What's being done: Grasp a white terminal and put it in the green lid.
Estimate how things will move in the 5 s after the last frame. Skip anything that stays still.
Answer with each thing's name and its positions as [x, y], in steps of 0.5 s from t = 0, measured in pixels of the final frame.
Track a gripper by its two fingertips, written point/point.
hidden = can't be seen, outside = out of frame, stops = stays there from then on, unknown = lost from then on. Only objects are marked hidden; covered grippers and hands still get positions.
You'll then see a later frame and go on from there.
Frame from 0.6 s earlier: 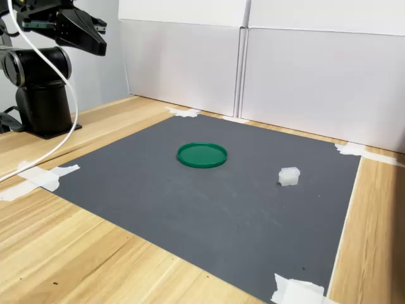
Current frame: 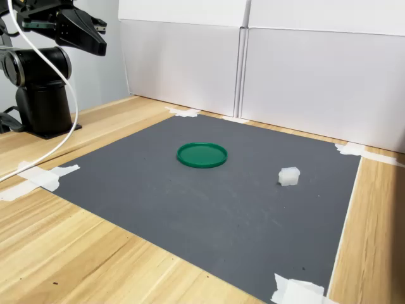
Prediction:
black robot gripper: [105, 50]/[104, 47] [134, 35]/[132, 34] [163, 21]/[160, 20] [200, 8]/[194, 9] [242, 8]/[229, 13] [281, 53]/[257, 51] [291, 126]/[267, 112] [295, 141]/[270, 125] [300, 152]/[273, 137] [302, 164]/[276, 146] [305, 175]/[280, 157]

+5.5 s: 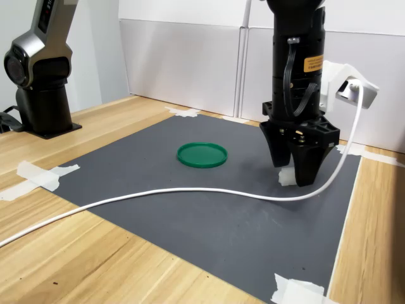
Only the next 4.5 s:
white terminal: [289, 177] [289, 177] [292, 155] [279, 98] [241, 77] [211, 116] [198, 137] [197, 146] stops
black robot gripper: [305, 184]/[282, 165] [299, 187]/[281, 171] [297, 163]/[286, 153] [283, 104]/[275, 99] [245, 82]/[238, 79] [215, 120]/[208, 116] [212, 112]/[204, 111] [228, 73]/[216, 78] outside outside

